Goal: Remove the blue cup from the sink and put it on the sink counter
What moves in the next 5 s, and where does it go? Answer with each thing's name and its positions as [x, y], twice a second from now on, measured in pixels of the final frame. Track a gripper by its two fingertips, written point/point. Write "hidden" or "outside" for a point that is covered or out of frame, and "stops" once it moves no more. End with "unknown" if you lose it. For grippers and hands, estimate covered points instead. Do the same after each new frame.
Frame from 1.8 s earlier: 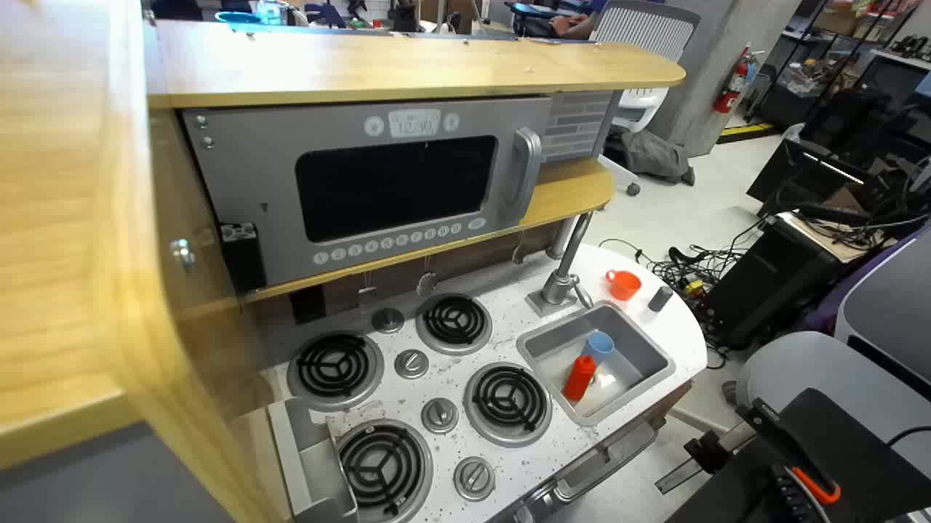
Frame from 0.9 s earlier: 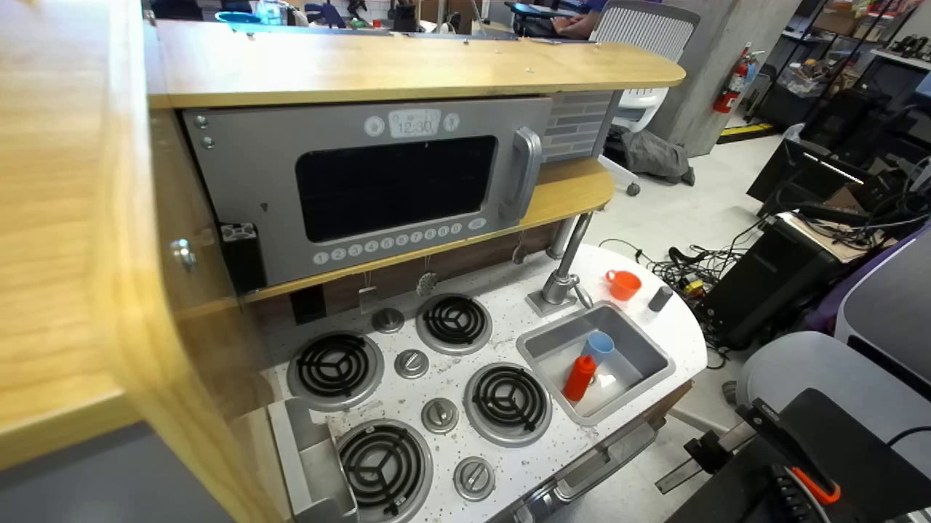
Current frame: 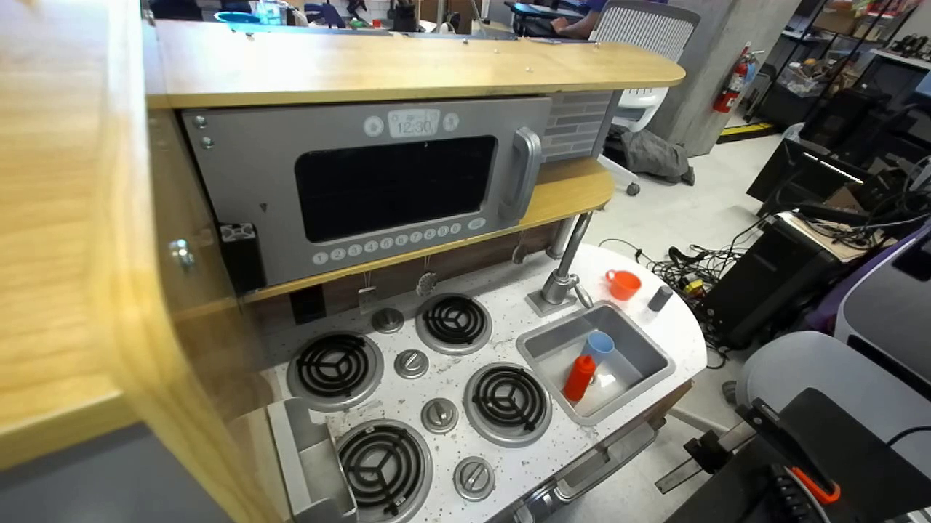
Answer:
gripper: outside/[912, 264] [866, 254]/[844, 301] [824, 295]/[803, 335] [782, 306]/[768, 343] [739, 318]/[738, 358] [691, 328]/[696, 369] [658, 323]/[678, 365] [649, 330]/[685, 367] [632, 327]/[673, 360] [621, 338]/[666, 367] [609, 343]/[652, 372]

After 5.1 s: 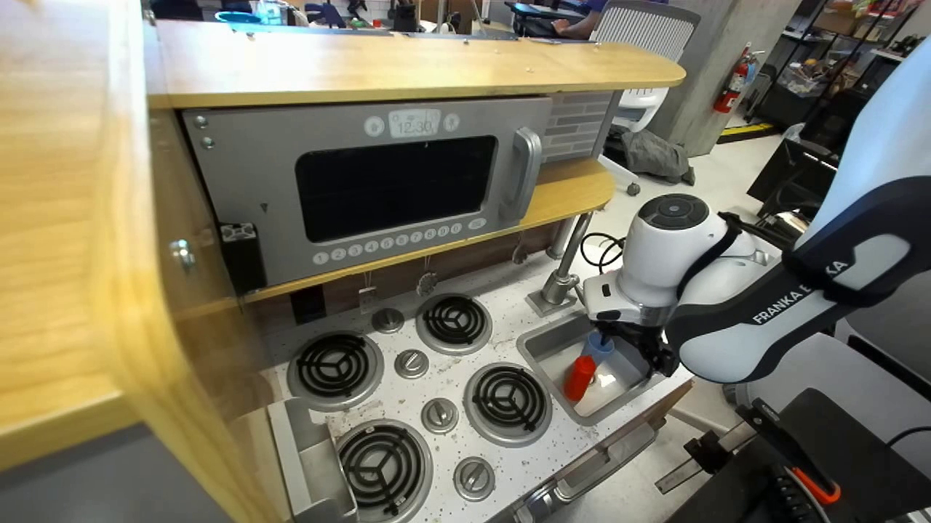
blue plastic cup: [596, 349] [598, 350] [605, 349] [623, 341] [664, 315] [722, 301] [746, 310] [736, 325] [722, 330] [710, 333] [698, 334]
gripper: [608, 342]/[649, 372] [605, 349]/[635, 371] [619, 350]/[625, 355] [636, 344]/[637, 345] [677, 324]/[677, 325] [738, 302]/[737, 303] [768, 322]/[768, 323] [733, 324]/[732, 325] [727, 331]/[727, 332] [708, 343]/[708, 343] [701, 335]/[695, 343]

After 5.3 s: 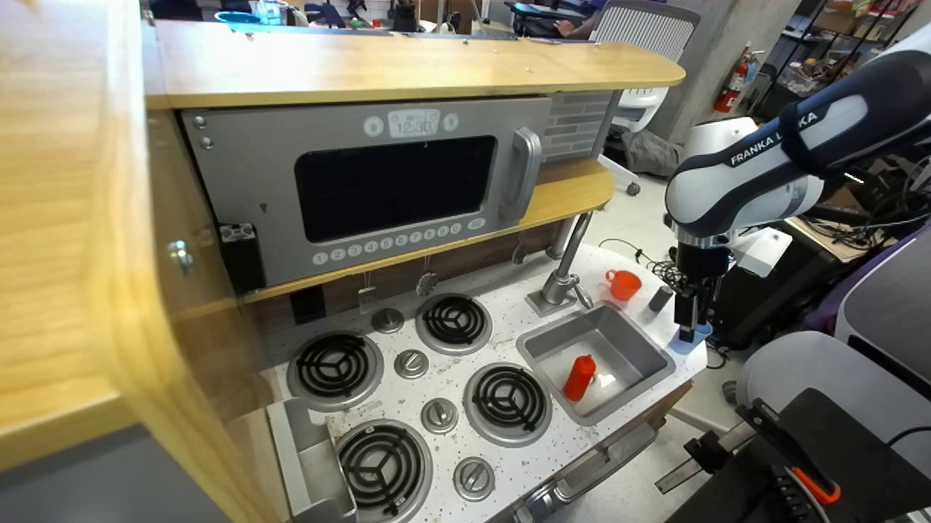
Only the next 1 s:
gripper: [701, 324]/[689, 339] [702, 306]/[685, 328] [723, 286]/[705, 311]

